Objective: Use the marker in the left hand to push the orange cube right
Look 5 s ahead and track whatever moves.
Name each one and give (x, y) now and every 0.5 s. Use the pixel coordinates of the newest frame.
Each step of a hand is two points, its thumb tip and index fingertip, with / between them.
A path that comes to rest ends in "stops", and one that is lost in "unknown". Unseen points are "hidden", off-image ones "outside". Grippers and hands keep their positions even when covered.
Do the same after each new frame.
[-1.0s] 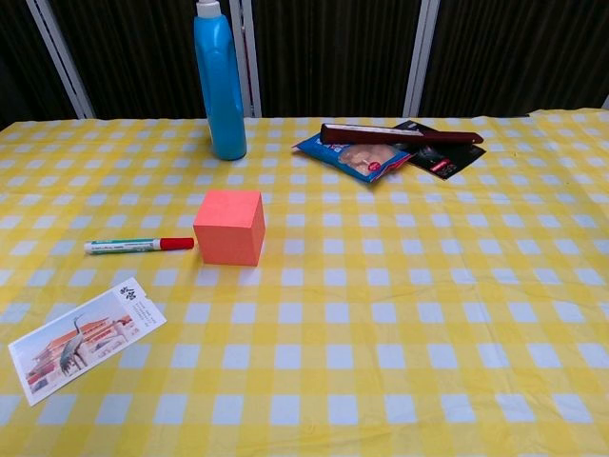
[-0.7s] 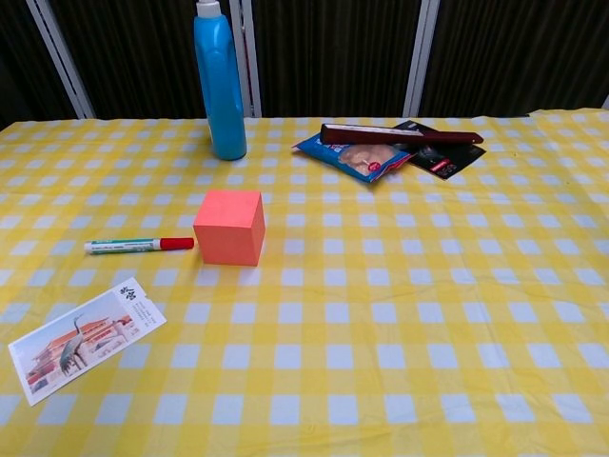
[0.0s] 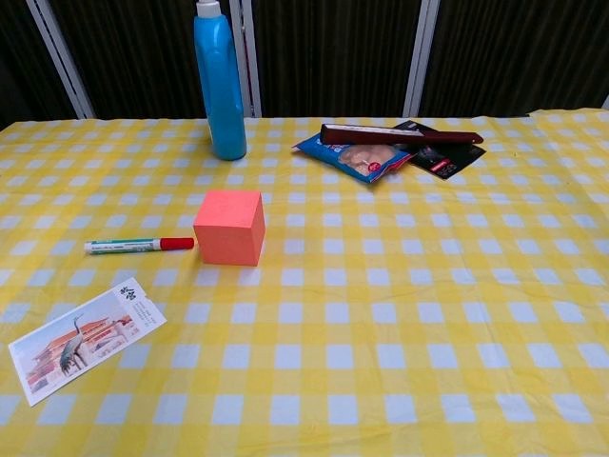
marker with red cap: (139, 246) (139, 246) (139, 246) (140, 240) (134, 230) (173, 236) (216, 238) (228, 233) (259, 236) (304, 239) (292, 235)
orange cube: (230, 228) (230, 228) (230, 228) (230, 228) (231, 228) (245, 228) (291, 229) (305, 230) (334, 234) (383, 241) (386, 242)
left robot hand: outside (60, 238)/(69, 214) (108, 247)/(113, 229) (114, 247)/(116, 234) (109, 240)/(109, 228) (147, 246)/(148, 233) (190, 246)/(190, 234) (201, 242)/(200, 230) (230, 246)/(230, 233) (275, 247)/(274, 233) (262, 243)/(262, 230)

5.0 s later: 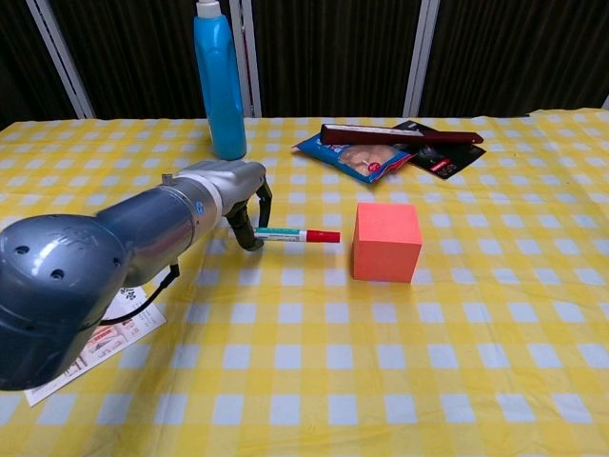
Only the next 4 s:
marker with red cap: (292, 235) (320, 243) (356, 250) (355, 245) (268, 207) (158, 199) (111, 216) (123, 241) (123, 241)
orange cube: (386, 242) (403, 243) (443, 249) (470, 253) stops
left robot hand: (262, 243)/(262, 230) (292, 250)/(292, 236) (330, 256)/(330, 243) (326, 253)/(327, 238) (239, 216)/(240, 203) (131, 209)/(132, 195) (79, 223)/(84, 202) (67, 232)/(87, 185) outside

